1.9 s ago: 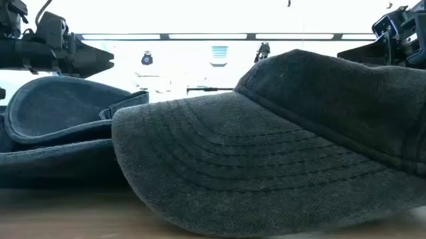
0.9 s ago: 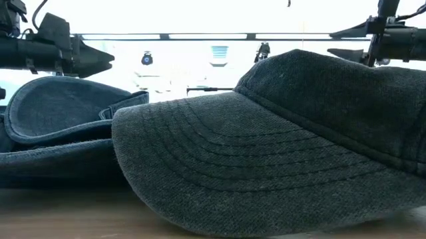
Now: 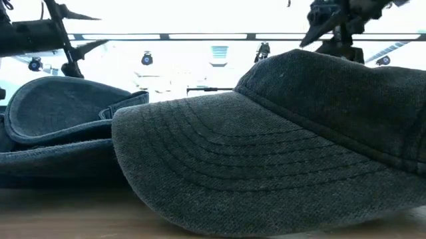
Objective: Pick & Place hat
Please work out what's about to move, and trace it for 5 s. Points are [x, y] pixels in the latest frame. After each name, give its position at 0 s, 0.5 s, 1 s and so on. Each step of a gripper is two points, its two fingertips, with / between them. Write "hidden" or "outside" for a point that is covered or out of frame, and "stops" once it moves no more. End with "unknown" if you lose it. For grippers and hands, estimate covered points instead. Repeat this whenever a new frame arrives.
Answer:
dark gray cap: [280, 143] [280, 143] [280, 143] [280, 143] [274, 143] [274, 115] [273, 100] [271, 111] [269, 129] [268, 147] [268, 147]
robot's left gripper: [112, 42]/[108, 24] [70, 53]/[70, 30] [59, 64]/[68, 42] [66, 96]/[79, 79] [84, 106]/[85, 106] [106, 16]/[106, 16] outside outside outside outside outside
robot's right gripper: [302, 50]/[307, 63] [320, 54]/[323, 63] [343, 46]/[345, 59] [369, 29]/[362, 51] [364, 32]/[358, 50] [339, 14]/[334, 36] outside outside outside outside outside

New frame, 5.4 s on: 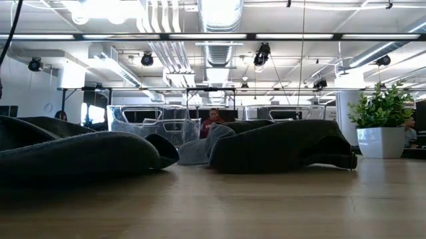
blue denim cap: hidden hidden hidden [270, 65] [290, 104] [286, 117] [282, 121] [283, 126] [284, 131] hidden [285, 133]
blue denim cap: [80, 153] [80, 153] [80, 153] [80, 153] [80, 153] [80, 153] [80, 153] [80, 153] [80, 153] [77, 147] [79, 141]
robot's left gripper: outside outside outside [157, 3]/outside [140, 40]/[145, 31] [142, 42]/[147, 33] [142, 42]/[147, 33] [131, 50]/[134, 37] outside outside outside
robot's right gripper: outside outside outside [281, 50]/[281, 49] [291, 86]/[291, 86] [271, 98]/[269, 96] [293, 103]/[284, 101] [313, 66]/[309, 72] [300, 38]/[303, 62] [247, 76]/[264, 106] [154, 74]/[176, 109]

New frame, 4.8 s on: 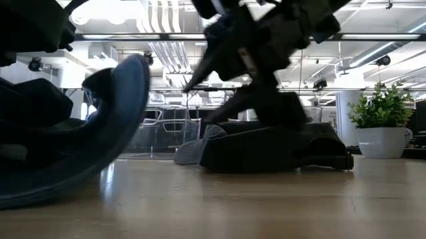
blue denim cap: [73, 141] [103, 139] [143, 140] [154, 146] [151, 144] [154, 108] [198, 60] [252, 52] [268, 73] [272, 97] [281, 114]
robot's left gripper: outside [20, 187]/outside [76, 188]/[46, 185] [90, 200]/[65, 198] [119, 198]/[102, 194] [163, 129]/[156, 112] outside outside [124, 37]/[131, 29] [123, 68]/[130, 66] [123, 74]/[129, 73]
robot's right gripper: [185, 93]/[205, 121] [208, 81]/[223, 105] [239, 90]/[254, 112] [229, 127]/[247, 142] [220, 125]/[234, 140] [220, 95]/[221, 96] [279, 11]/[279, 11] [293, 17]/[293, 17] [284, 57]/[284, 56] [279, 53]/[278, 52] [285, 93]/[284, 93]

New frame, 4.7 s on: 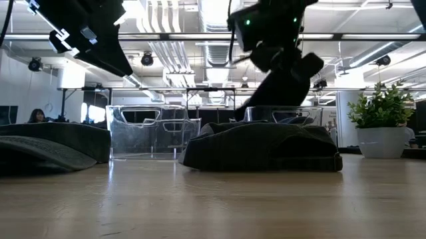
blue denim cap: [285, 133] [285, 133] [285, 133] [285, 133] [285, 133] [285, 133] [285, 133] [287, 132] [296, 130] stops
blue denim cap: [272, 105] [288, 119] [289, 121] [290, 121] [290, 121] [290, 121] [290, 121] [287, 119] [273, 110] [266, 106] [269, 119]
robot's left gripper: [124, 73]/[131, 72] [123, 77]/[128, 76] [134, 72]/[140, 68] [133, 74]/[139, 70] [134, 74]/[140, 69] [132, 76]/[137, 72] [133, 78]/[139, 73] [134, 78]/[140, 74] [134, 79]/[139, 74] [130, 82]/[135, 78] [123, 86]/[126, 84]
robot's right gripper: [279, 70]/[278, 70] [288, 97]/[286, 96] [293, 92]/[284, 87] [273, 62]/[274, 63] [314, 70]/[328, 72] [311, 95]/[323, 101] [310, 97]/[321, 104] [299, 106]/[309, 113] [288, 80]/[288, 80] [281, 74]/[281, 74] [283, 96]/[283, 96]

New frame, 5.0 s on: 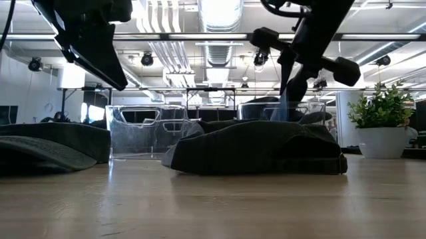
dark gray cap: [51, 148] [51, 148] [51, 148] [55, 148] [67, 148] [78, 149] [84, 149] [84, 149] [81, 148] [77, 138] [74, 131]
robot's left gripper: [123, 86]/[126, 84] [133, 81]/[137, 78] [125, 82]/[127, 75] [32, 91]/[28, 82] [23, 94]/[29, 93] [44, 145]/[51, 140] [138, 59]/[143, 40] [75, 111]/[71, 108] [41, 138]/[36, 126] [59, 108]/[50, 90] [66, 89]/[59, 67]
robot's right gripper: [283, 96]/[283, 96] [283, 89]/[298, 94] [283, 64]/[295, 74] [321, 62]/[323, 73] [379, 89]/[377, 103] [368, 75]/[372, 105] [352, 55]/[360, 99] [201, 107]/[239, 153] [115, 125]/[146, 162] [109, 117]/[139, 152] [109, 117]/[134, 145]

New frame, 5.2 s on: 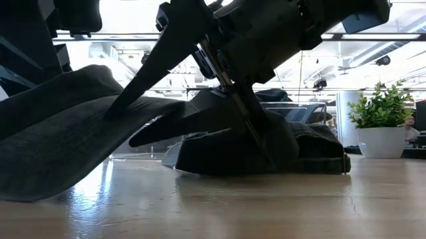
dark gray cap: [73, 130] [73, 126] [73, 112] [76, 96] [80, 88] [83, 80] [106, 52] [129, 24] [133, 7] [146, 3] [156, 3]
robot's left gripper: [67, 87]/[60, 65] [68, 80]/[62, 57] [76, 54]/[70, 27] [46, 61]/[31, 41] [51, 88]/[35, 68] [28, 33]/outside outside outside outside outside outside
robot's right gripper: [112, 119]/[130, 139] [114, 119]/[123, 129] [108, 107]/[108, 108] [116, 73]/[116, 73] [109, 54]/[113, 61] [139, 32]/[139, 33] outside outside outside outside outside

